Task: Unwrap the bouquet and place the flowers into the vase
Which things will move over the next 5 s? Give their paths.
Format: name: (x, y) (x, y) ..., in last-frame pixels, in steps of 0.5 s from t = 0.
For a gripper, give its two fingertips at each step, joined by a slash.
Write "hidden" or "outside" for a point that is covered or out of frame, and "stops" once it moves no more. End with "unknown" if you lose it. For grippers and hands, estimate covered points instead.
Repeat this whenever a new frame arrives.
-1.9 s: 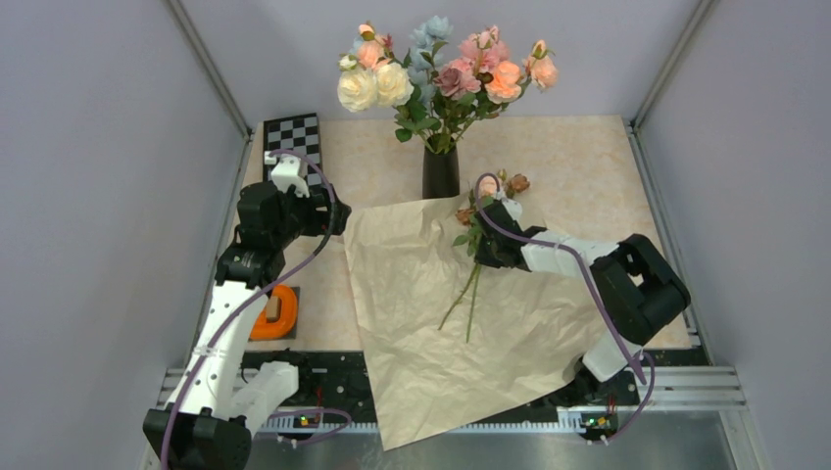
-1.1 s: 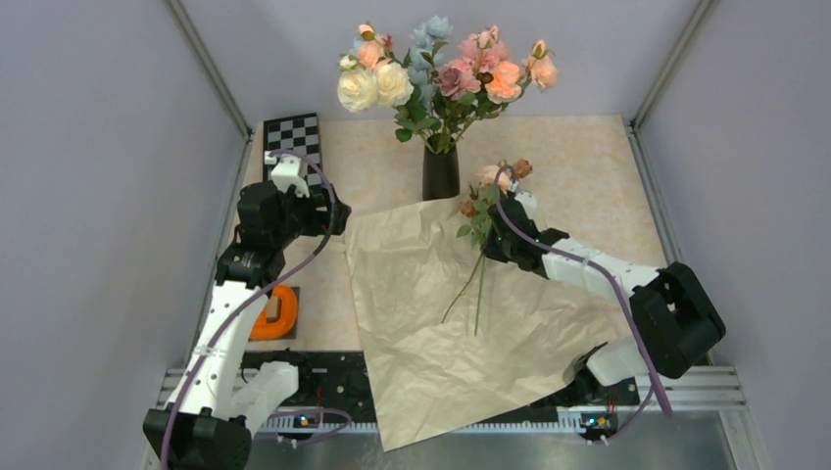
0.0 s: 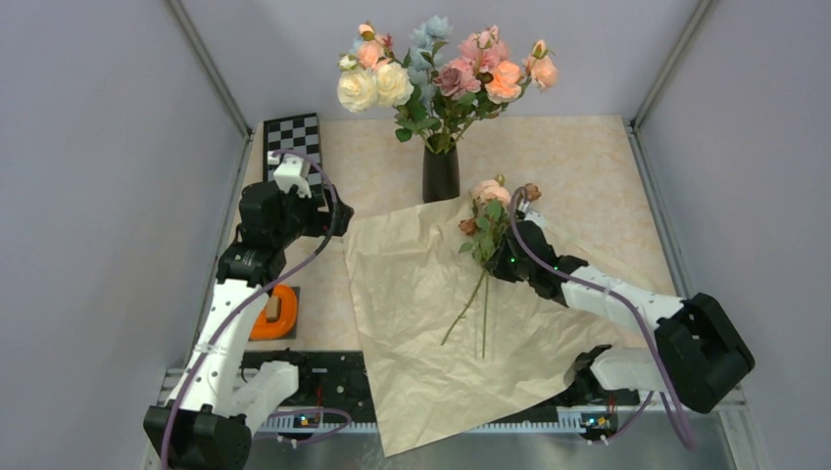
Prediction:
peach rose stem: (492, 238) (497, 218) (516, 176) (470, 153) (431, 168) (421, 171) (418, 167) (407, 134) (438, 98) (438, 88) (438, 89)
robot's left gripper: (316, 207)/(351, 210) (334, 210)/(365, 213) (397, 211)/(415, 221) (441, 189)/(449, 207) (444, 181)/(448, 194) (446, 186)/(446, 188) (443, 189)/(443, 190) (430, 157)/(431, 158) (455, 110)/(456, 111) (452, 93)/(453, 95) (452, 96)/(453, 98)
robot's right gripper: (486, 265)/(487, 266) (491, 252)/(492, 252) (501, 230)/(502, 230) (472, 214)/(473, 214) (445, 234)/(445, 233) (442, 234)/(443, 234) (441, 235)/(446, 224) (472, 213)/(490, 204) (521, 206)/(541, 206) stops

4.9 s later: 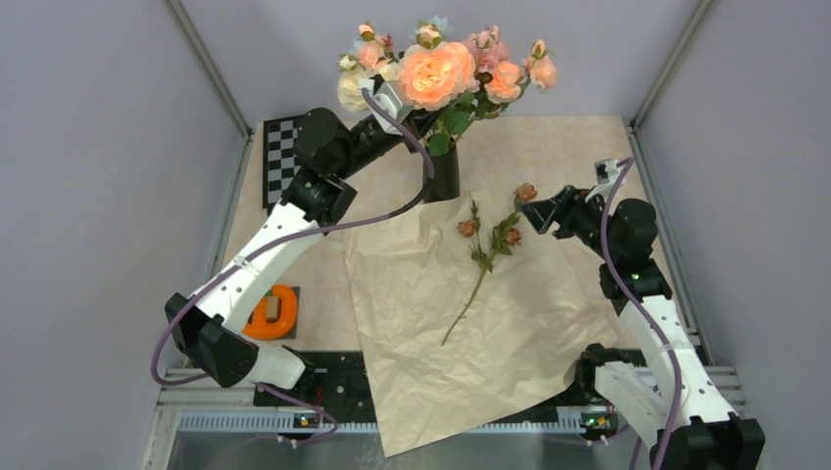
peach rose stem: (438, 88) (439, 96) (443, 101) (444, 105) (442, 108) (438, 119) (435, 123) (434, 125) (433, 127) (438, 133) (438, 134)
robot's left gripper: (452, 94)/(453, 96) (451, 99)/(452, 101) (452, 102)/(454, 103) (455, 109)/(456, 110) (454, 108)/(456, 109) (448, 126)/(449, 127) (444, 128)/(445, 129) (444, 130)/(445, 131) (440, 132)/(448, 137) (427, 141)/(452, 161) (404, 153)/(437, 176)

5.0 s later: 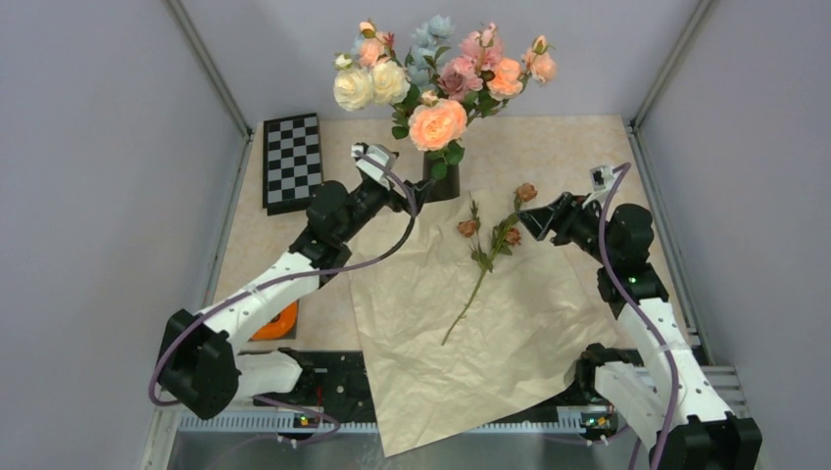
brown rose stem: (491, 247) (491, 247) (491, 247) (491, 247) (491, 247) (488, 246) (482, 245) (484, 244) (492, 234) (519, 198) (536, 165)
robot's left gripper: (401, 154)/(434, 178) (353, 180)/(387, 190) (332, 202)/(366, 207) (325, 201)/(361, 206) (320, 199)/(357, 204) (320, 200)/(358, 205) (320, 200)/(357, 206) (320, 200)/(357, 206) (320, 201)/(357, 206) (345, 204)/(376, 212) (410, 201)/(432, 217)
robot's right gripper: (519, 212)/(536, 212) (524, 231)/(542, 235) (502, 262)/(521, 268) (476, 257)/(496, 260) (475, 260)/(496, 261) (477, 260)/(493, 261) (485, 258)/(489, 258) (486, 258)/(487, 258) (490, 253)/(491, 253) (505, 227)/(505, 228) (527, 204)/(528, 204)

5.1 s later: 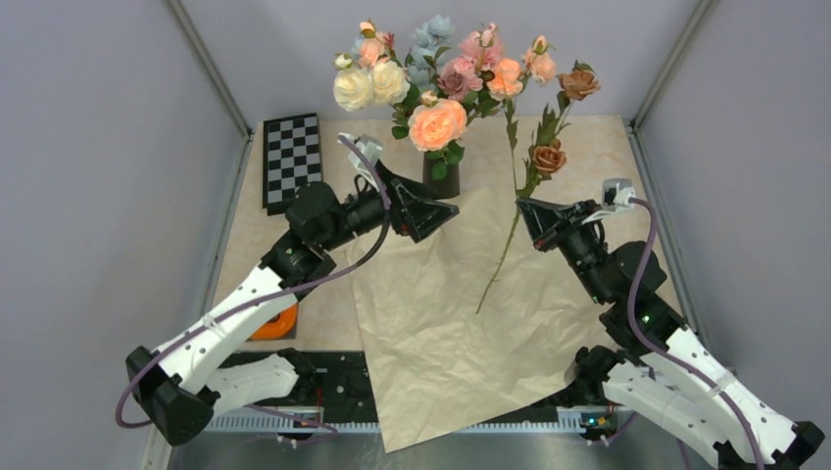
brown rose stem: (539, 157) (504, 155) (483, 156) (479, 156) (475, 157) (470, 157) (440, 167) (443, 188) (450, 190) stops
robot's left gripper: (437, 189)/(457, 207) (468, 164)/(494, 182) (472, 166)/(505, 185) (476, 171)/(503, 186) (485, 177)/(489, 179) (483, 177)/(484, 178) (456, 190)/(457, 191) (459, 213)/(459, 215) (466, 213)/(466, 215) stops
robot's right gripper: (520, 198)/(520, 198) (487, 195)/(488, 195) (476, 193)/(476, 193) (467, 196)/(467, 196) (467, 197)/(469, 196) (469, 219)/(495, 204) (475, 220)/(488, 198) (464, 206)/(467, 189) (458, 204)/(458, 190) (451, 200)/(451, 191) (449, 194)/(449, 191)

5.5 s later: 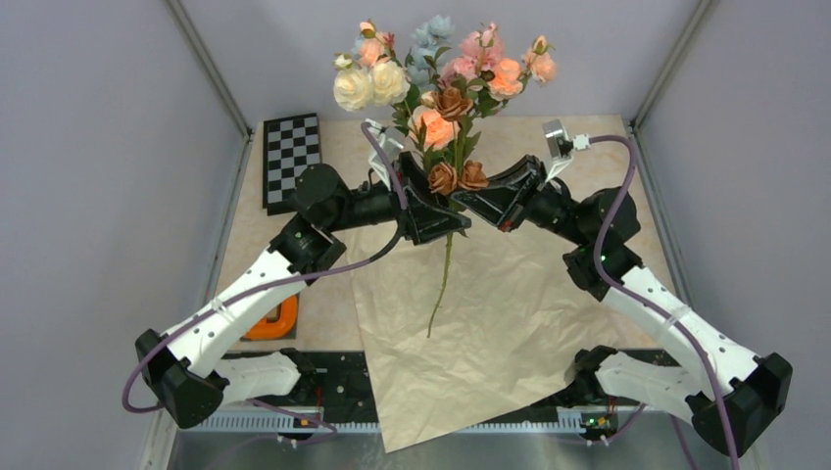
brown rose stem: (448, 182) (492, 152) (511, 105) (518, 68) (509, 62) (495, 62) (485, 68) (474, 77) (470, 87) (468, 95) (466, 99)
robot's left gripper: (466, 200)/(471, 220) (422, 189)/(438, 214) (336, 173)/(371, 183) (308, 186)/(348, 191) stops
robot's right gripper: (452, 190)/(452, 189) (490, 167)/(490, 166) (512, 116)/(513, 116) (513, 79)/(514, 79) (504, 62)/(504, 62) (490, 67)/(491, 67) (483, 73)/(484, 73) (467, 89)/(468, 88) (465, 96)/(466, 96) (463, 108)/(463, 108) (460, 111)/(461, 111)

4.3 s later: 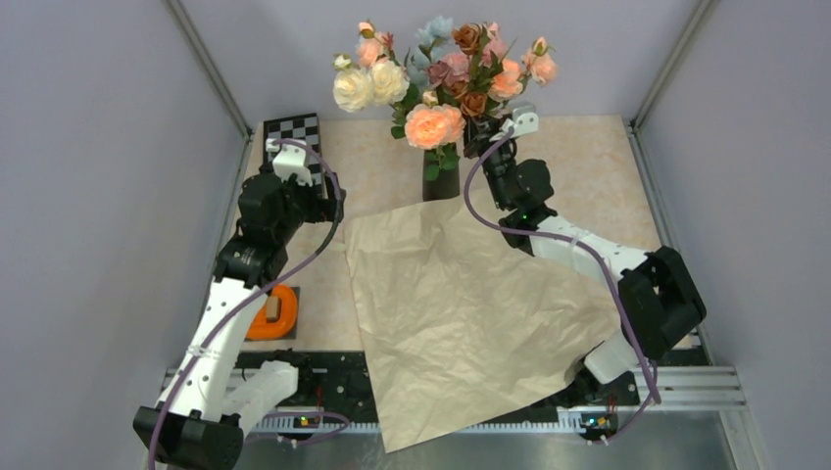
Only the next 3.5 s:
brown rose stem: (469, 93) (467, 98) (464, 103) (462, 112) stops
robot's left gripper: (302, 186)/(343, 191) (302, 187)/(343, 192) (301, 187)/(342, 192) (302, 187)/(342, 192) (302, 186)/(342, 192) (299, 188)/(340, 192) (272, 193)/(313, 185) (238, 204)/(280, 189)
robot's right gripper: (464, 106)/(464, 106) (461, 110)/(461, 110) (459, 113)/(461, 112) (453, 127)/(459, 125) (451, 136)/(463, 133) (452, 153)/(475, 148) (487, 171)/(514, 165) (561, 181)/(588, 186)

